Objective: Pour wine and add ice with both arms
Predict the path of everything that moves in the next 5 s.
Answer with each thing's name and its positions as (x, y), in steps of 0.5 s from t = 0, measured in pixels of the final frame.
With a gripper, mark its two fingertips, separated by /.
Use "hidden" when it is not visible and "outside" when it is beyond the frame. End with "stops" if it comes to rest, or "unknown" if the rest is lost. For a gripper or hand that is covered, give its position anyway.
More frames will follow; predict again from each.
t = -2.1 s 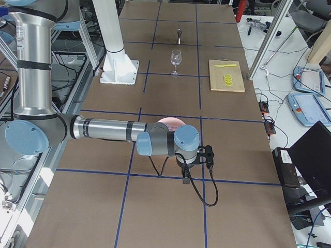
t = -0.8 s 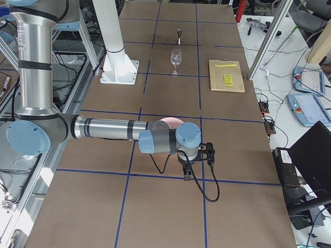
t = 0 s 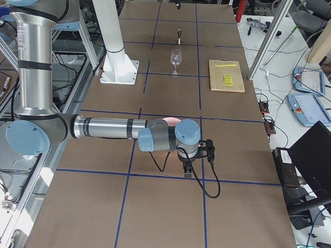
robot's left gripper: (179, 8)/(178, 10) (176, 11)/(175, 14) (171, 19)/(171, 22) (167, 22)/(168, 27) (168, 29)/(169, 34) (170, 34)/(170, 39) (172, 34)/(173, 40) (176, 35)/(177, 40) (178, 36)/(179, 41) (180, 36)/(181, 39) (181, 37)/(181, 39)
robot's right gripper: (186, 155)/(187, 174) (187, 150)/(189, 168) (187, 149)/(189, 167) (187, 147)/(188, 165) (189, 143)/(190, 162) (190, 141)/(190, 159) (191, 136)/(190, 154) (191, 126)/(189, 143) (190, 118)/(187, 135) (190, 115)/(187, 131) (190, 115)/(187, 131)

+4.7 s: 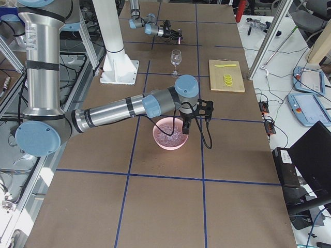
steel jigger: (179, 37) (180, 35) (181, 34) (184, 28) (186, 26) (187, 25) (187, 26) (186, 27) (183, 31) (179, 34) (177, 37)
robot's left gripper: (181, 36)/(181, 39) (181, 38)/(181, 39) (183, 35)/(183, 36) (186, 29)/(186, 30) (189, 26)/(189, 28) (190, 26)/(190, 28) (190, 28)/(190, 30) (190, 29)/(189, 31) (186, 34)/(185, 36) (183, 40)/(181, 42) (182, 41)/(181, 43)
robot's right gripper: (190, 115)/(187, 131) (190, 115)/(187, 132) (189, 116)/(186, 132) (189, 116)/(186, 132) (187, 117)/(185, 133) (186, 116)/(184, 131) (181, 117)/(179, 132) (174, 121)/(171, 136) stops

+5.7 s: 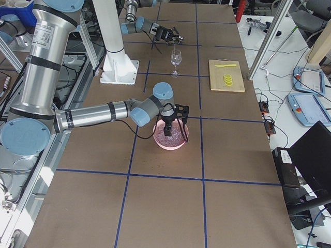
steel jigger: (177, 39) (178, 38) (179, 37) (179, 35) (179, 33) (180, 30) (180, 28) (180, 26) stops
clear ice cube: (169, 138) (169, 138) (169, 138) (169, 138) (169, 138) (169, 138) (169, 138) (169, 138) (168, 138) (168, 136) (170, 129)
robot's left gripper: (182, 41)/(181, 44) (183, 39)/(182, 42) (184, 37)/(183, 40) (184, 37)/(183, 39) (184, 34)/(183, 37) (184, 30)/(184, 33) (185, 28)/(184, 31) (184, 26)/(184, 28) stops
robot's right gripper: (173, 121)/(170, 135) (172, 122)/(169, 135) (172, 121)/(169, 135) (172, 123)/(169, 136) (171, 125)/(168, 138) (170, 128)/(167, 140) (171, 130)/(169, 139) (172, 132)/(170, 139) (171, 134)/(170, 138) (170, 134)/(169, 137) (172, 126)/(171, 130)

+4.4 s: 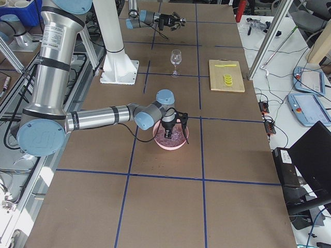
steel jigger: (179, 24) (179, 24) (179, 26) (179, 27) (180, 29) (181, 31) (183, 33) (183, 34) stops
clear ice cube: (168, 137) (169, 130) (172, 120) (175, 110) (179, 98) (183, 85) (187, 73) (186, 69) (186, 66) (185, 64) (184, 63)
robot's left gripper: (184, 23)/(184, 26) (184, 23)/(184, 26) (184, 25)/(183, 28) (182, 28)/(182, 31) (181, 33)/(180, 35) (182, 36)/(181, 37) (184, 36)/(184, 37) (185, 36)/(185, 38) (185, 36)/(185, 38) (186, 34)/(186, 38) (186, 32)/(185, 39)
robot's right gripper: (170, 134)/(169, 138) (172, 127)/(171, 131) (175, 116)/(175, 120) (178, 105)/(177, 109) (184, 90)/(183, 95) (189, 74)/(189, 79) (190, 65)/(190, 70) (189, 61)/(188, 65) (188, 58)/(188, 62) stops

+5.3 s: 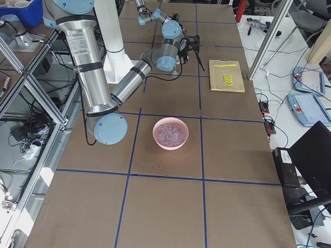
clear ice cube: (184, 63) (182, 63) (179, 60) (176, 55) (173, 51) (174, 52) (175, 53) (175, 55) hidden hidden hidden
robot's left gripper: (184, 32)/(183, 39) (179, 32)/(177, 38) (173, 33)/(170, 39) (171, 30)/(169, 36) (176, 24)/(174, 29) (176, 22)/(174, 28) (178, 21)/(176, 27) (180, 16)/(178, 22) (186, 6)/(183, 11) (188, 2)/(185, 7) outside
robot's right gripper: (186, 56)/(186, 61) (185, 56)/(185, 61) (179, 53)/(179, 57) (176, 48)/(176, 52) (175, 47)/(175, 51) (176, 48)/(176, 52) (177, 46)/(177, 53) (178, 44)/(178, 56) (185, 54)/(185, 64) (195, 78)/(200, 87) (202, 101)/(208, 114)

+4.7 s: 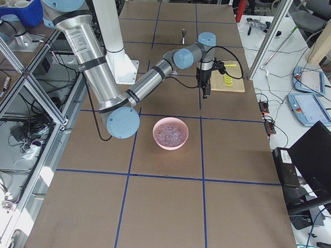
robot's left gripper: outside/(188, 4) outside outside outside outside outside outside outside stops
robot's right gripper: (199, 88)/(204, 98) (205, 112)/(210, 126) (204, 136)/(208, 153) (204, 159)/(210, 176) (199, 162)/(203, 180) (195, 161)/(196, 180) (198, 153)/(198, 172) (200, 152)/(201, 171) (198, 155)/(198, 173) stops

